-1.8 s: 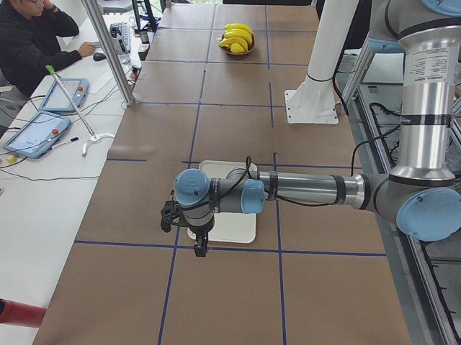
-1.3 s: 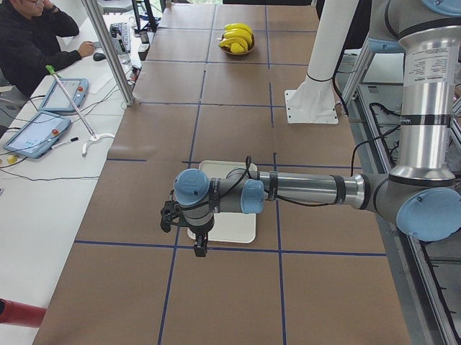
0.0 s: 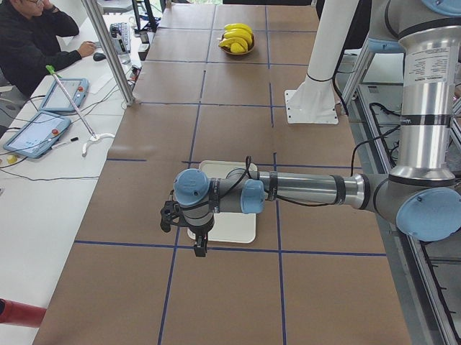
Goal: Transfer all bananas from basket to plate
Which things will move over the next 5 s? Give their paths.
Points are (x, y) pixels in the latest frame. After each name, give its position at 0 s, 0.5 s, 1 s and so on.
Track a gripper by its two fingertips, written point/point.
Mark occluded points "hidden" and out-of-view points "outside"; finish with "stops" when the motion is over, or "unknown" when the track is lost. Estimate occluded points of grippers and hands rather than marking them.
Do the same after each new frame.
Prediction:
robot's right gripper: outside outside outside outside outside (231, 2)/outside (237, 10)/(237, 4) (240, 19)/(240, 13) (242, 25)/(242, 19) (243, 27)/(243, 22) (244, 28)/(243, 22)

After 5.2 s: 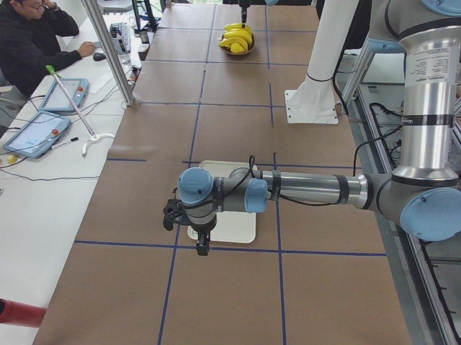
bright yellow banana: (238, 27) (238, 27) (238, 20) (238, 12) (237, 3) (231, 9) (223, 20) (224, 35) (233, 50) (243, 56) (247, 59)
robot's left gripper: (206, 250)/(209, 224) (206, 250)/(209, 224) (205, 249)/(209, 223) (205, 247)/(208, 221) (204, 243)/(208, 217) (198, 219)/(201, 194) (193, 170)/(192, 149) (205, 124)/(201, 105) (220, 94)/(213, 75) (229, 73)/(222, 55) (237, 71)/(230, 53)
robot's right gripper: (244, 28)/(244, 23) (244, 29)/(244, 24) (244, 29)/(244, 26) (244, 23)/(244, 20) (242, 4)/(242, 1) (231, 1)/(230, 0) (226, 18)/(226, 17) (230, 40)/(231, 39) (240, 53)/(241, 53) (251, 61)/(251, 61) (253, 63)/(253, 64)

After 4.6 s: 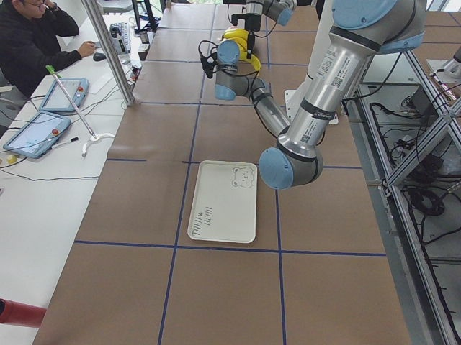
bright yellow banana: (246, 58) (247, 59) (249, 60) (251, 59) (251, 59) (239, 94) (226, 128) (221, 159) (223, 186) (225, 212) (224, 218)
robot's left gripper: (231, 72)/(224, 54) (239, 71)/(232, 53) (240, 68)/(234, 53) (241, 65)/(236, 53) (240, 63)/(238, 56) (235, 69)/(233, 63) (216, 115)/(215, 109) (212, 178)/(211, 171) (214, 206)/(212, 200) (215, 217)/(214, 211) (213, 223)/(212, 216)
robot's right gripper: (252, 62)/(253, 63) (253, 63)/(253, 64) (253, 63)/(254, 64) (253, 63)/(253, 64) (253, 60)/(254, 62) (252, 53)/(253, 56) (241, 45)/(243, 48) (234, 44)/(236, 45) stops

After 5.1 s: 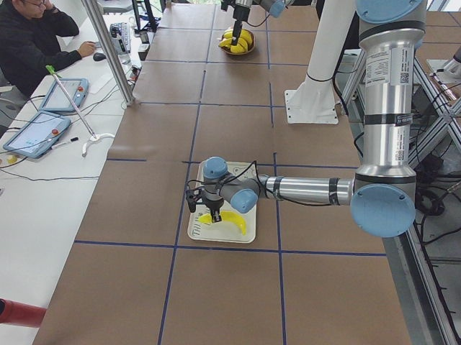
robot's left gripper: (212, 225)/(210, 216) (202, 225)/(199, 205) (197, 204)/(196, 183) (200, 191)/(200, 171) (206, 183)/(204, 164) stops
robot's right gripper: (233, 46)/(235, 46) (232, 45)/(234, 45) (236, 40)/(235, 36) (241, 32)/(239, 25) (244, 32)/(242, 24) (245, 34)/(243, 26) (245, 36)/(244, 29) (245, 37)/(244, 31) (244, 37)/(243, 32) (243, 34)/(242, 31) (240, 23)/(240, 20)

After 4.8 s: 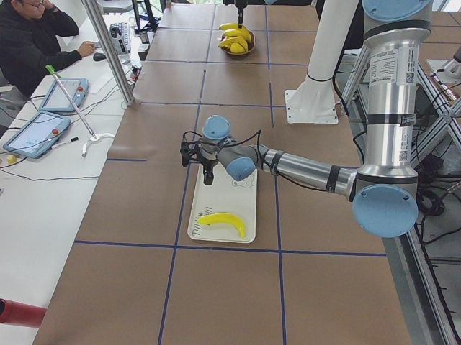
golden yellow banana: (236, 28) (232, 28) (229, 29) (230, 34) (237, 46) (243, 56) (246, 57) (247, 58) (244, 64) (236, 80) (228, 96)
robot's left gripper: (206, 182)/(205, 163) (206, 181)/(205, 162) (207, 149)/(203, 131) (216, 97)/(209, 79) (227, 76)/(219, 58) (235, 70)/(229, 52) (242, 67)/(236, 49) (244, 66)/(239, 50) (243, 62)/(241, 54) (239, 65)/(237, 59) (223, 92)/(221, 86)
robot's right gripper: (241, 28)/(241, 25) (239, 16)/(239, 15) (233, 22)/(233, 21) (234, 33)/(234, 33) (244, 51)/(244, 52) (251, 57)/(251, 58) (253, 58)/(253, 59) (253, 58)/(253, 59) (254, 56)/(254, 57) (256, 47)/(255, 51) (252, 43)/(252, 46)

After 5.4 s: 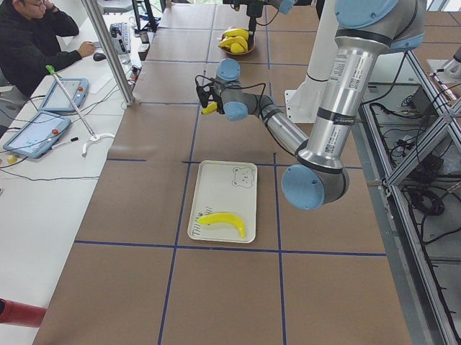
golden yellow banana: (223, 107) (228, 160) (226, 181) (223, 195) (223, 203) (223, 206) stops
robot's left gripper: (218, 130)/(216, 124) (223, 169)/(221, 164) (220, 190)/(218, 185) (217, 203)/(217, 197) (214, 204)/(212, 188) (210, 195)/(208, 178) (209, 187)/(207, 170) (207, 182)/(205, 165) stops
robot's right gripper: (249, 42)/(250, 44) (247, 42)/(248, 44) (247, 43)/(248, 45) (247, 43)/(248, 45) (244, 42)/(245, 43) (240, 37)/(241, 34) (248, 32)/(247, 28) (249, 35)/(248, 30) (245, 39)/(246, 34) (243, 41)/(244, 36) (241, 43)/(242, 38)

